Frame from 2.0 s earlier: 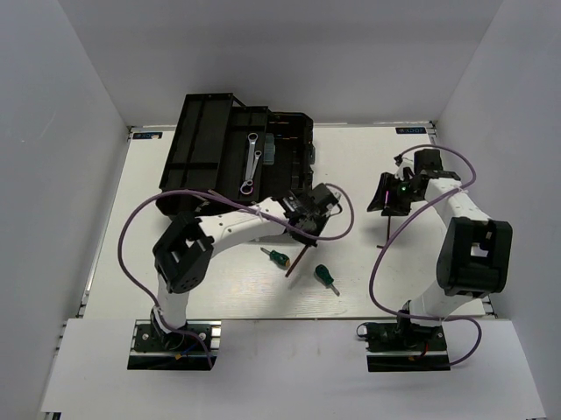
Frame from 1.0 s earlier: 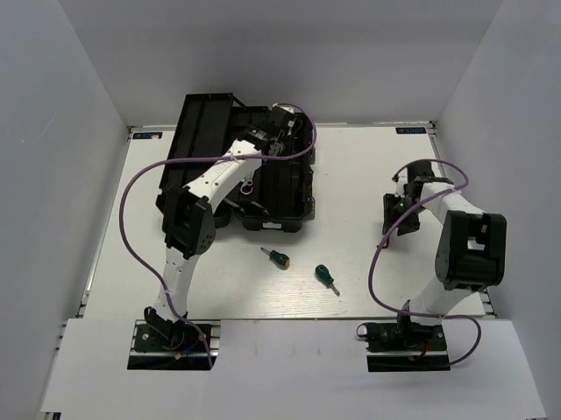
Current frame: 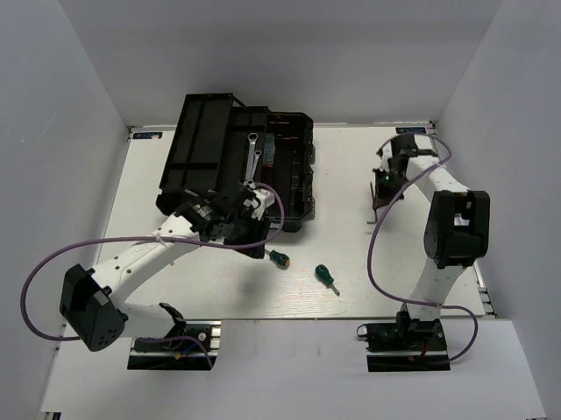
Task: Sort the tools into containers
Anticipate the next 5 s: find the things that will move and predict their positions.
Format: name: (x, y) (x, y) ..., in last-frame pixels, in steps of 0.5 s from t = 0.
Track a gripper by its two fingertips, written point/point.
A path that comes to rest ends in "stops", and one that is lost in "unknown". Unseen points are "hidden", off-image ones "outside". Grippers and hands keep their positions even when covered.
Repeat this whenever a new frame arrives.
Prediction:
green screwdriver with orange cap: (276, 257) (276, 257) (276, 257) (277, 257) (284, 254) (294, 249) hidden hidden (207, 136) stops
thin dark hex key: (373, 205) (318, 156) (276, 186) hidden hidden hidden hidden hidden hidden hidden hidden
robot's left gripper: (249, 248)/(263, 255) (259, 253)/(278, 256) (255, 255)/(275, 249) (268, 263)/(287, 254) (277, 264)/(288, 258) (290, 237)/(303, 237) (230, 151)/(242, 147) (200, 130)/(211, 124) (201, 140)/(218, 133) (196, 134)/(218, 127) (188, 147)/(212, 140)
robot's right gripper: (375, 208)/(375, 208) (317, 153)/(317, 153) (279, 172)/(289, 171) (315, 186)/(326, 185) (334, 230)/(346, 227) (333, 253)/(342, 244) (337, 262)/(341, 258) (332, 265)/(342, 256) (326, 266)/(337, 255) (325, 275)/(335, 262) (321, 280)/(330, 267)

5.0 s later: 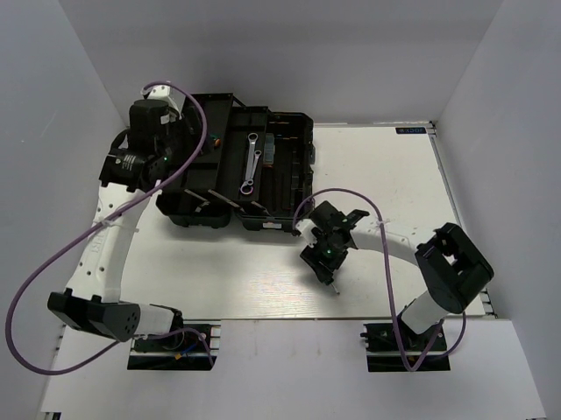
green screwdriver with orange cap: (207, 136) (207, 136) (207, 136) (207, 136) (207, 136) (203, 140) (197, 145) stops
green stubby screwdriver: (327, 279) (314, 261) (252, 173) (219, 143) (207, 132) (205, 130) (203, 119) stops
robot's left gripper: (188, 148)/(212, 141) (177, 152)/(203, 145) (168, 146)/(194, 139) (160, 154)/(186, 147) (167, 157)/(192, 148) (169, 168)/(193, 158) (172, 189)/(181, 181) (151, 187)/(155, 180) (150, 193)/(157, 176) (165, 183)/(172, 170) (168, 179)/(172, 174)
robot's right gripper: (321, 279)/(329, 267) (310, 266)/(315, 259) (241, 168)/(246, 160) (210, 134)/(216, 129) (201, 128)/(208, 123) (198, 147)/(214, 134) (229, 113)/(229, 113) (300, 149)/(300, 149) (314, 179)/(319, 176) (319, 182)/(323, 180) (315, 179)/(320, 177)

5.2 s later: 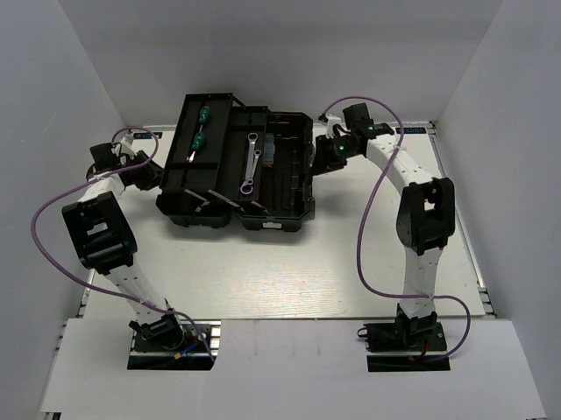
black toolbox: (237, 163) (237, 163) (239, 161) (242, 160) (244, 156) (254, 150) (243, 156) (236, 159) stops
green screwdriver with orange cap: (197, 145) (197, 145) (201, 143) (206, 141) (220, 134) (253, 134) hidden (209, 138) stops
green stubby screwdriver: (203, 119) (203, 119) (207, 117) (213, 114) (227, 107) (259, 108) hidden (216, 109) stops
robot's left gripper: (169, 179)/(172, 175) (169, 179)/(173, 176) (173, 177)/(177, 174) (178, 172)/(183, 170) (178, 151)/(183, 149) (222, 116)/(226, 115) (284, 146)/(284, 146) (238, 111)/(238, 111) (155, 140)/(167, 131) (156, 154)/(169, 145) (169, 164)/(180, 157)
robot's right gripper: (310, 174)/(315, 173) (302, 180)/(313, 179) (304, 180)/(312, 179) (307, 180)/(316, 179) (309, 181)/(318, 179) (311, 181)/(320, 180) (303, 182)/(312, 181) stops

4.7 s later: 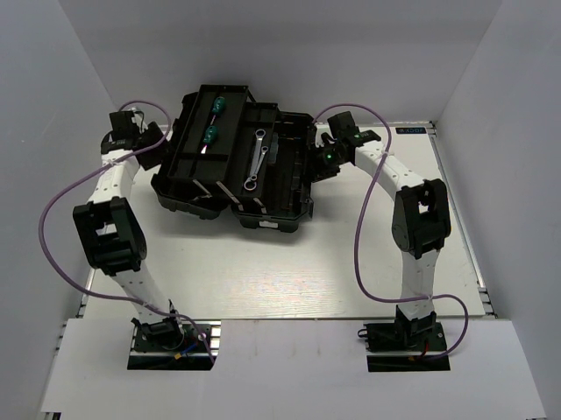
black toolbox: (236, 159) (236, 159) (238, 157) (249, 152) (257, 148) (262, 146) (272, 146) (288, 150) stops
green screwdriver with orange cap: (209, 138) (209, 138) (220, 137) (239, 138) (256, 137) hidden hidden hidden hidden hidden hidden
green stubby screwdriver: (216, 109) (216, 109) (226, 108) (246, 109) (264, 111) hidden hidden hidden hidden hidden hidden
robot's left gripper: (162, 160)/(175, 152) (169, 163)/(180, 157) (169, 153)/(182, 149) (186, 131)/(201, 131) (215, 120)/(231, 123) (235, 121)/(252, 126) (272, 124)/(288, 126) (325, 157)/(325, 157) (314, 135)/(327, 137) (213, 139)/(224, 135) (245, 164)/(253, 163)
robot's right gripper: (306, 182)/(312, 181) (305, 183)/(312, 182) (307, 183)/(313, 182) (307, 183)/(314, 182) (309, 184)/(316, 183) (308, 185)/(317, 183) (296, 196)/(316, 193) (313, 205)/(334, 203) (336, 192)/(357, 191) (344, 179)/(344, 179) (344, 159)/(345, 159)

